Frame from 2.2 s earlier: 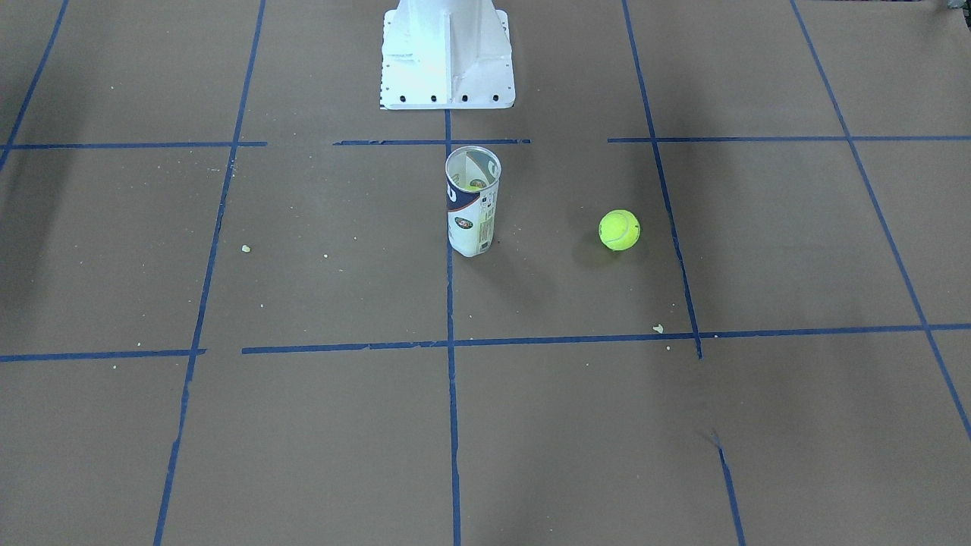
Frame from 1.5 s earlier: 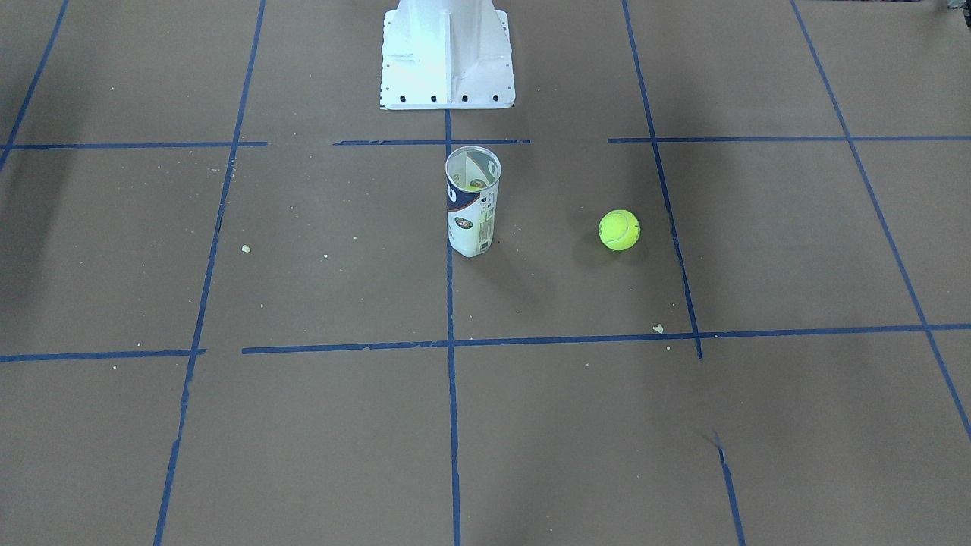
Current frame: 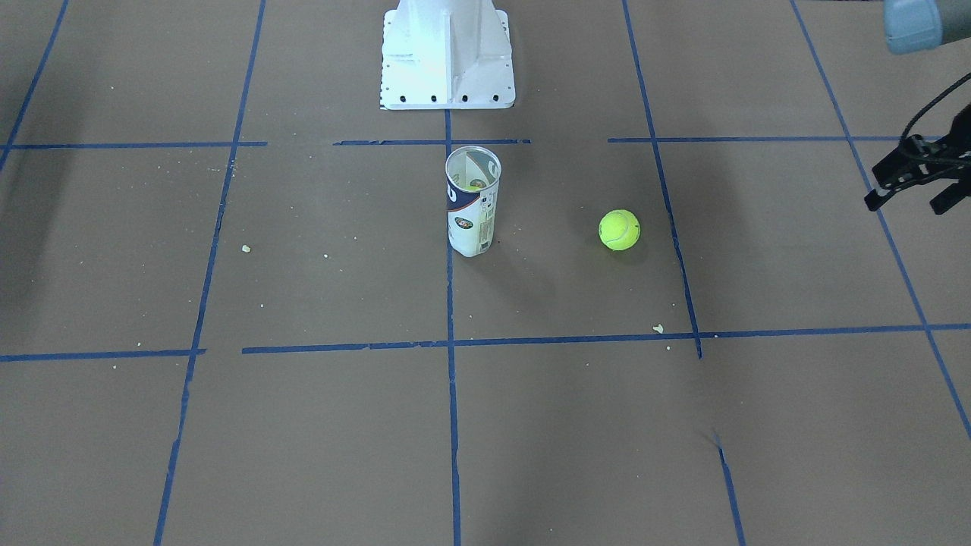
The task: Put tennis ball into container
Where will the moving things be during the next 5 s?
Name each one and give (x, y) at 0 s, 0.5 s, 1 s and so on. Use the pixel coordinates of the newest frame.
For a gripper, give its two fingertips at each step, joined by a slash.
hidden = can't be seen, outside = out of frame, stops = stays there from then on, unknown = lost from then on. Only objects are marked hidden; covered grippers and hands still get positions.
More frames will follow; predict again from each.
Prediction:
yellow tennis ball: (619, 229) (619, 229) (619, 229) (619, 229) (619, 229) (619, 225) (618, 209) (618, 192) (591, 168) (555, 144) (505, 160)
robot's left gripper: (900, 217)/(839, 216) (738, 225)/(684, 231) (673, 225)/(623, 235) (654, 233)/(607, 244) (647, 233)/(601, 244) (642, 236)/(597, 246) (630, 234)/(595, 241) (628, 209)/(595, 216) (616, 176)/(579, 184) (569, 153)/(530, 164) (512, 171)/(472, 186)

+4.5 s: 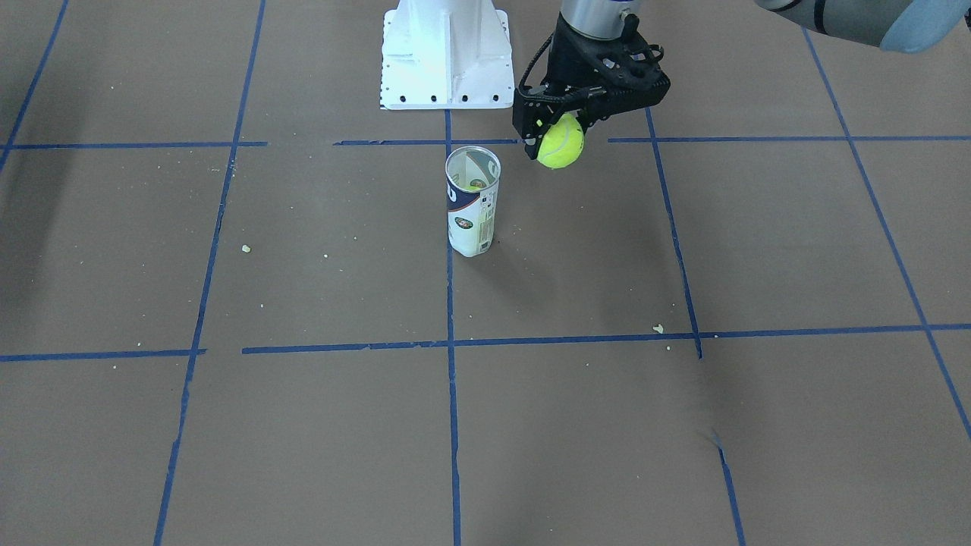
yellow tennis ball: (558, 143) (509, 159) (475, 170) (475, 171) (474, 173) stops
robot's left gripper: (573, 153)/(534, 164) (516, 169)/(476, 184) (488, 174)/(448, 189) (493, 171)/(452, 187) (503, 161)/(444, 182) (560, 159)/(499, 170) (715, 213)/(646, 212) (925, 230)/(849, 218) outside outside outside

